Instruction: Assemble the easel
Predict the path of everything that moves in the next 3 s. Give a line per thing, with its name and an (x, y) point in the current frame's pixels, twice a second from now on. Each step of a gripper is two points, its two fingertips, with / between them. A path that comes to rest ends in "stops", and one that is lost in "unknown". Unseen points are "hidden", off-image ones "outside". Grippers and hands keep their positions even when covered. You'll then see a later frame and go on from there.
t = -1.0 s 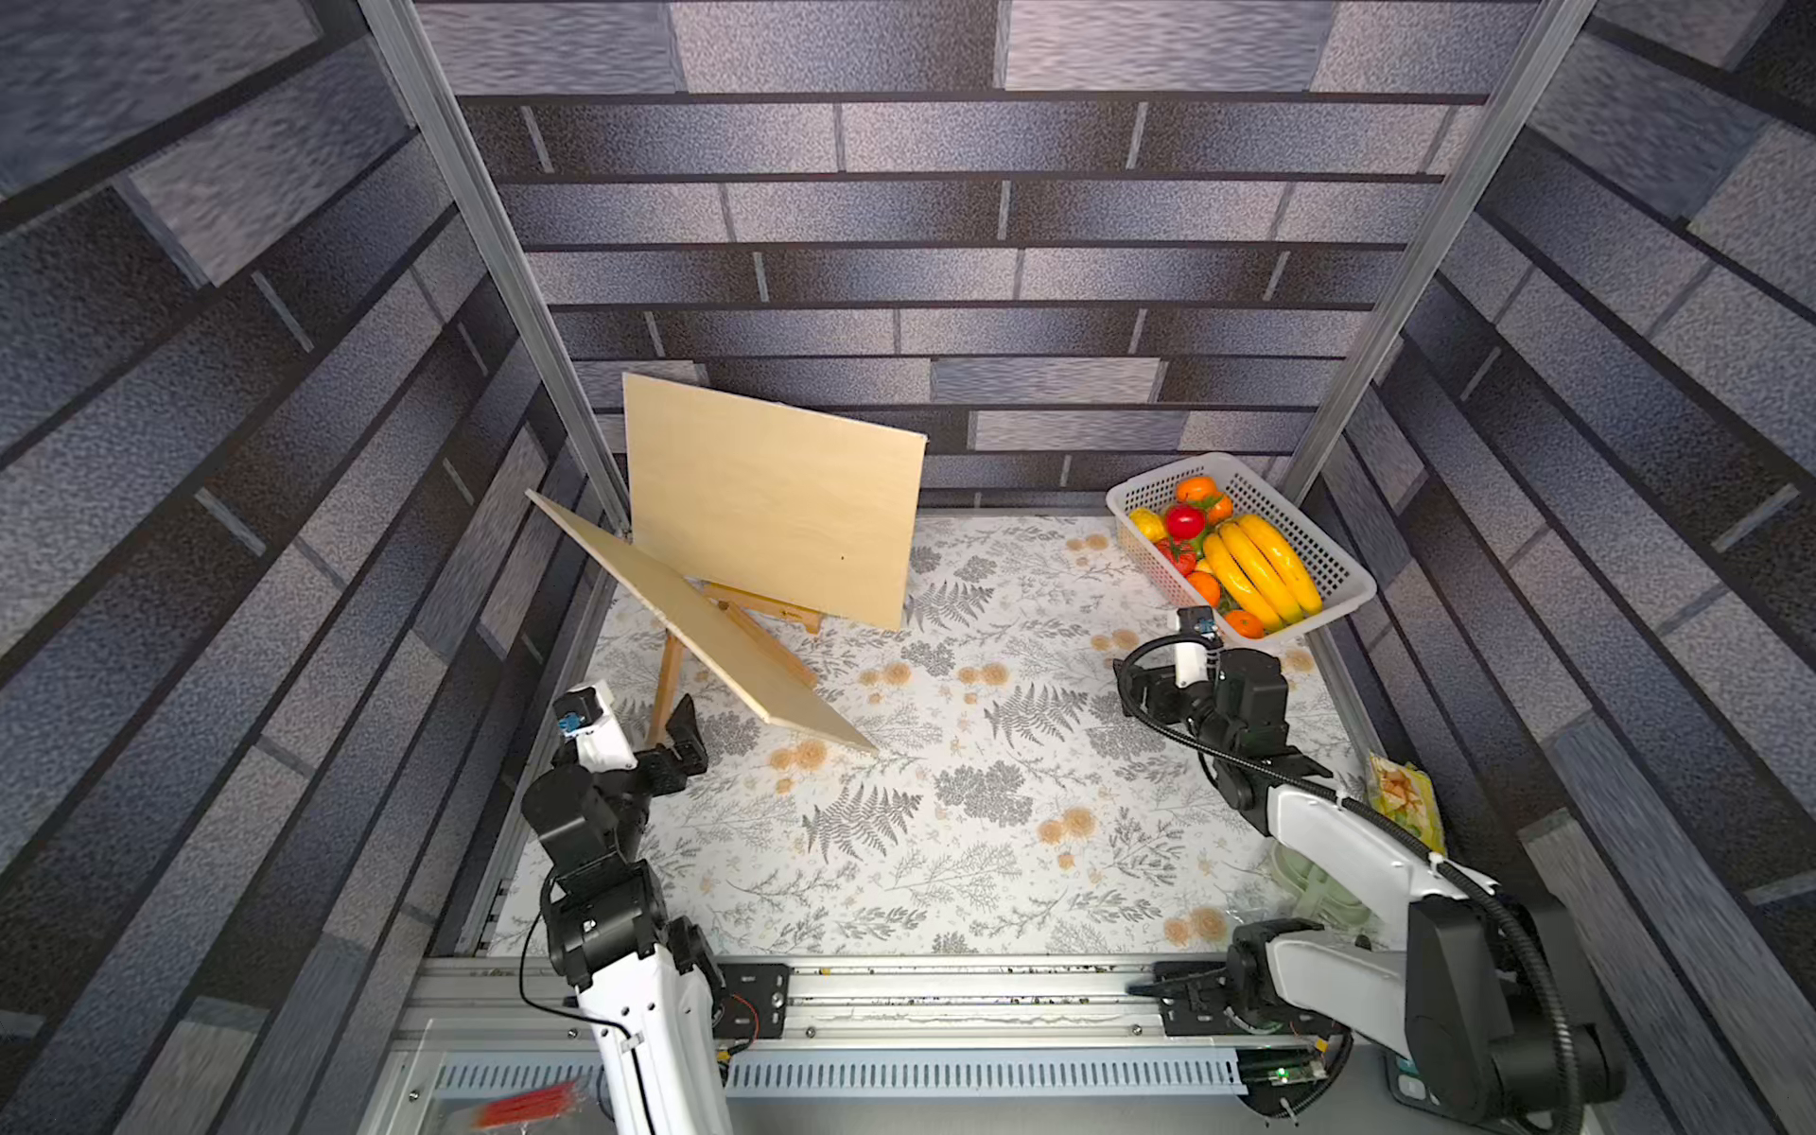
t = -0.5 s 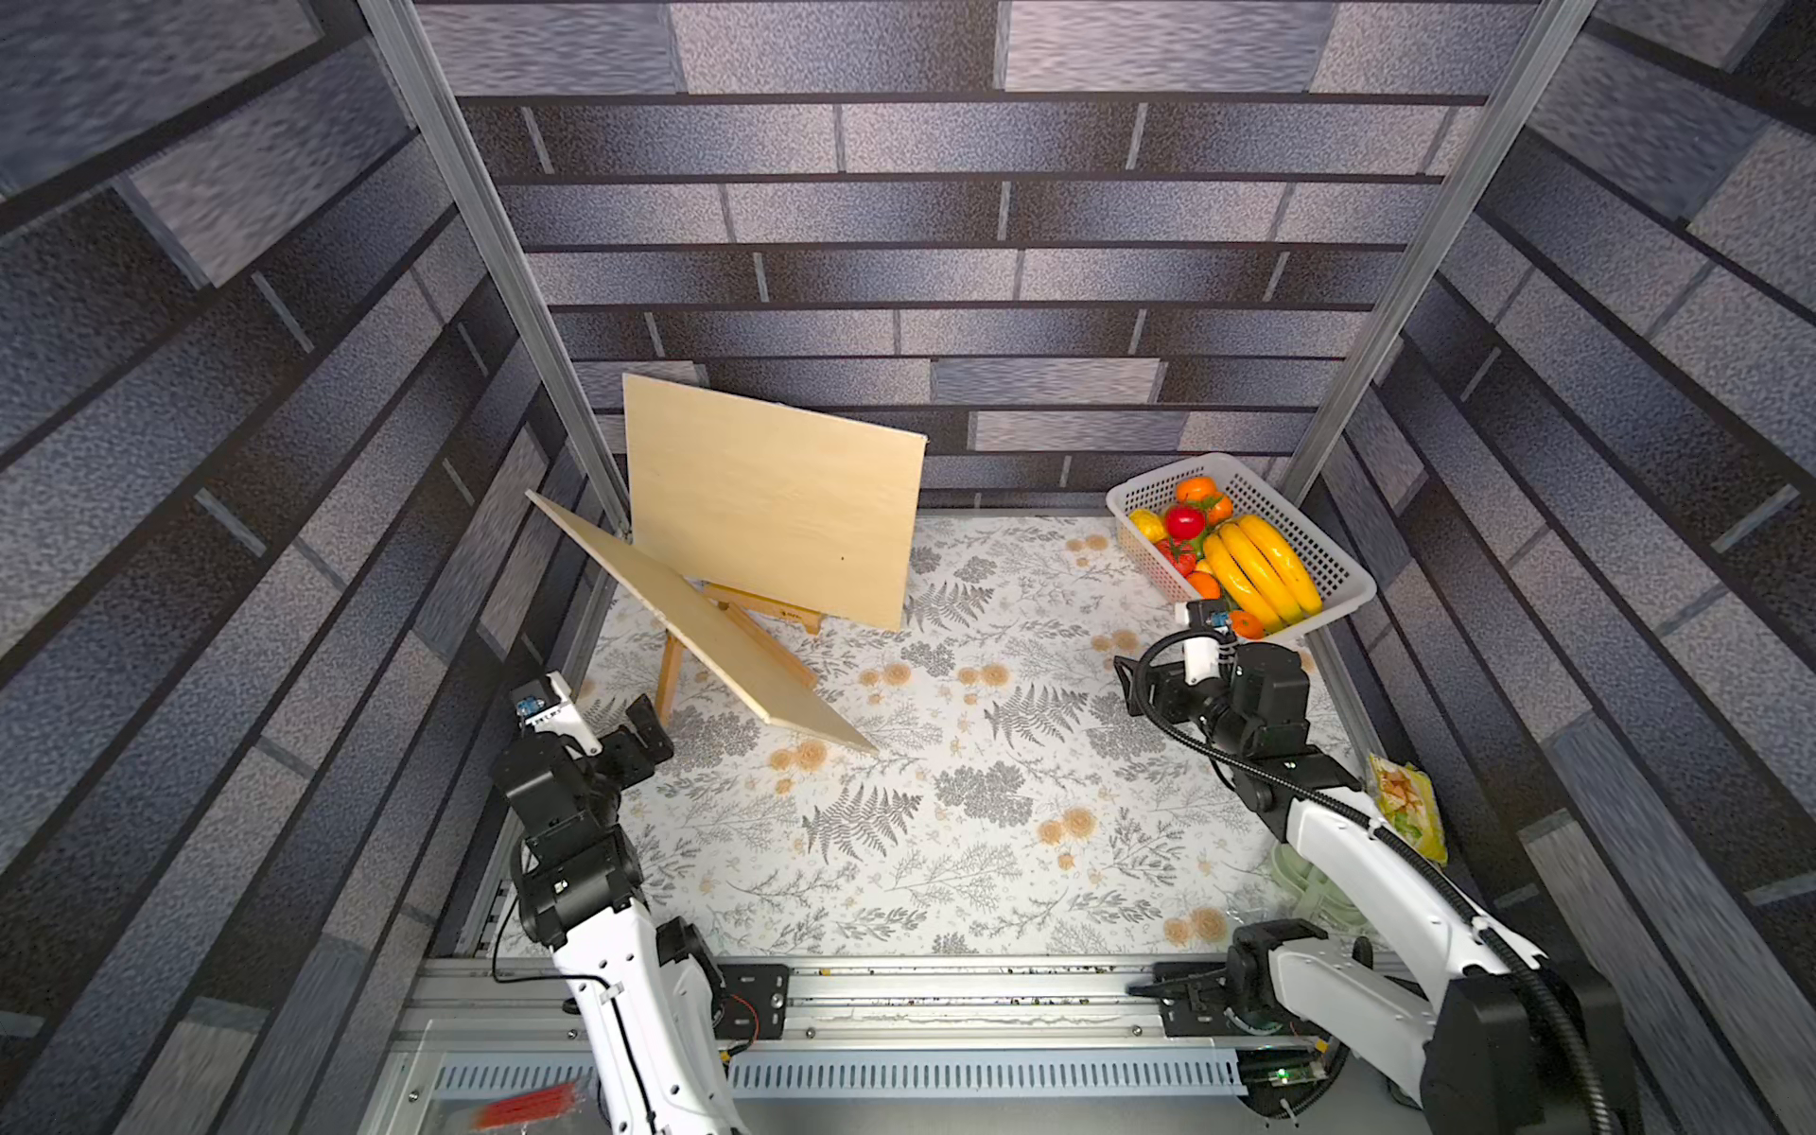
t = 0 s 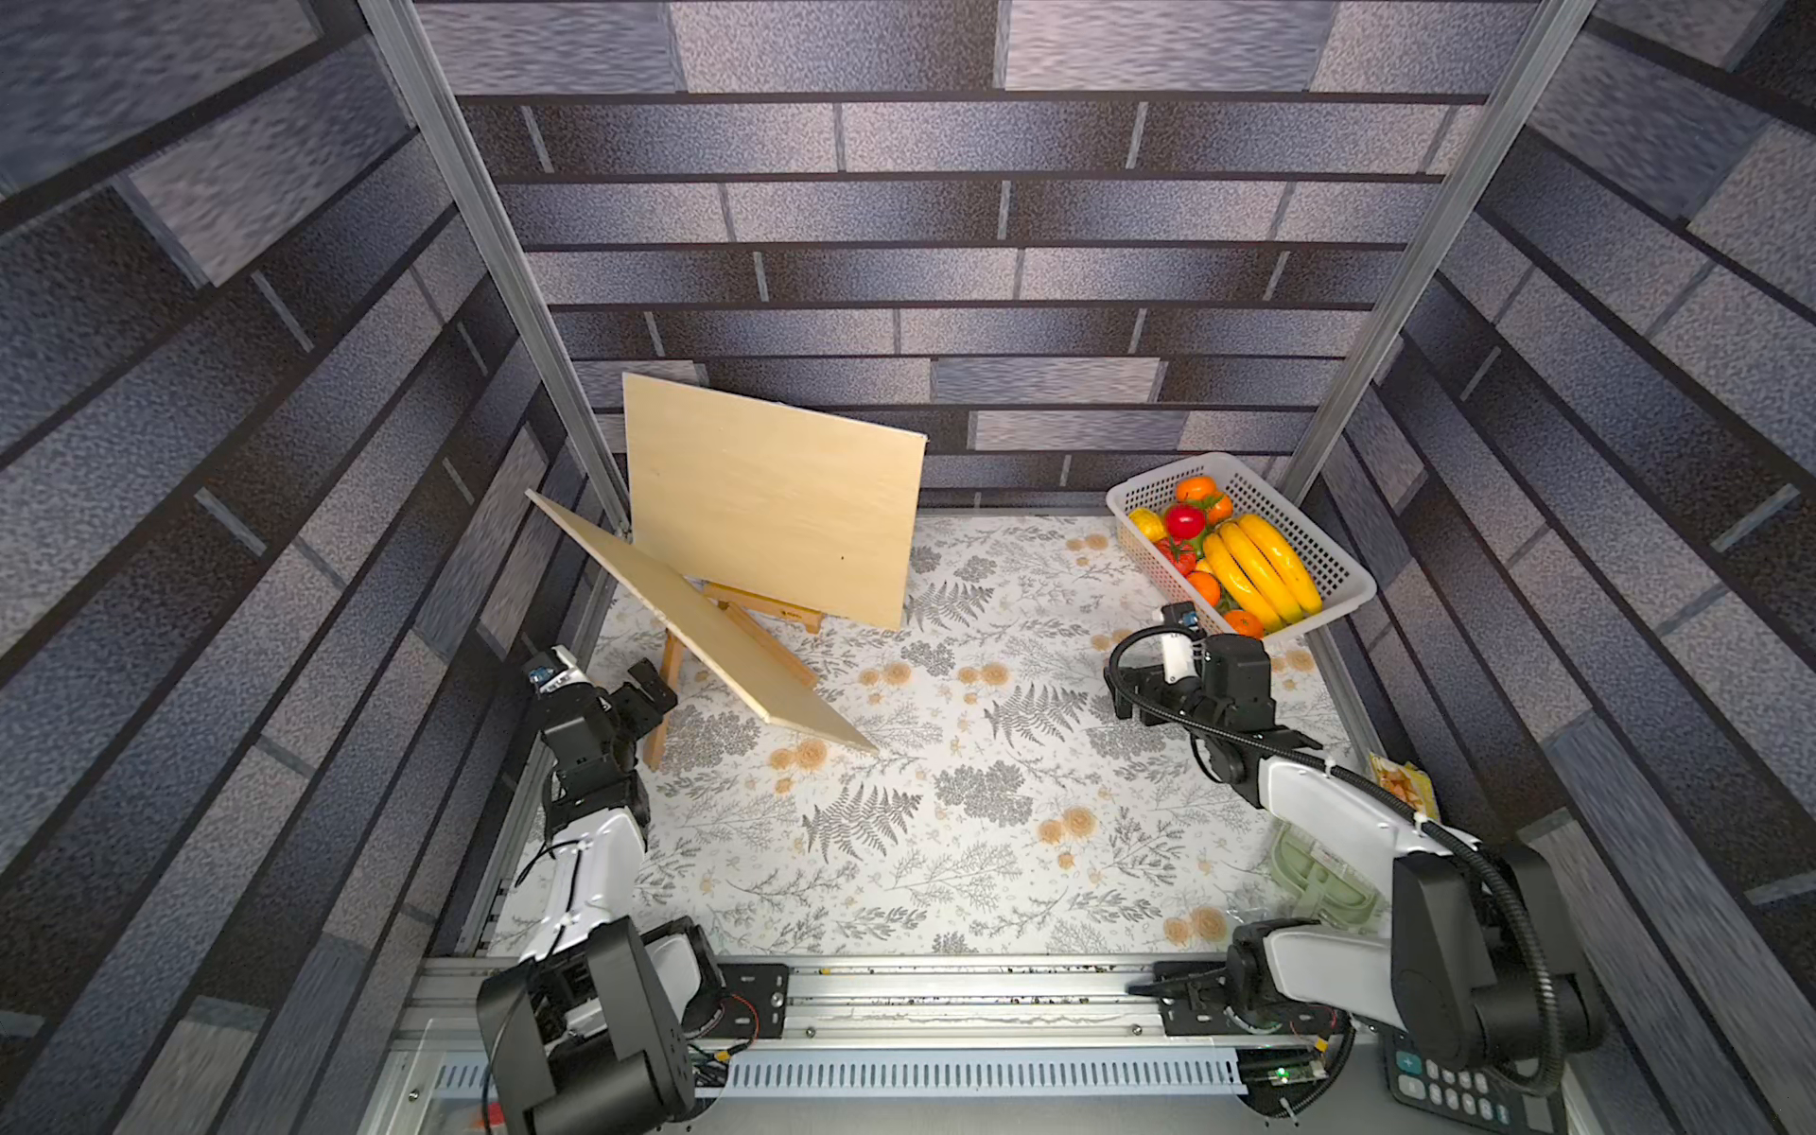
light plywood board: (707, 627) (741, 596) (761, 582) stops
wooden tripod easel: (709, 647) (741, 636) (761, 619) stops
robot's left gripper: (585, 707)/(644, 664) (628, 700)/(687, 666) (664, 686)/(729, 667) stops
robot's right gripper: (1107, 671)/(1169, 660) (1099, 655)/(1159, 644) (1097, 655)/(1156, 643) (1096, 662)/(1155, 649) (1103, 692)/(1163, 673) (1138, 671)/(1203, 668) (1142, 658)/(1209, 658)

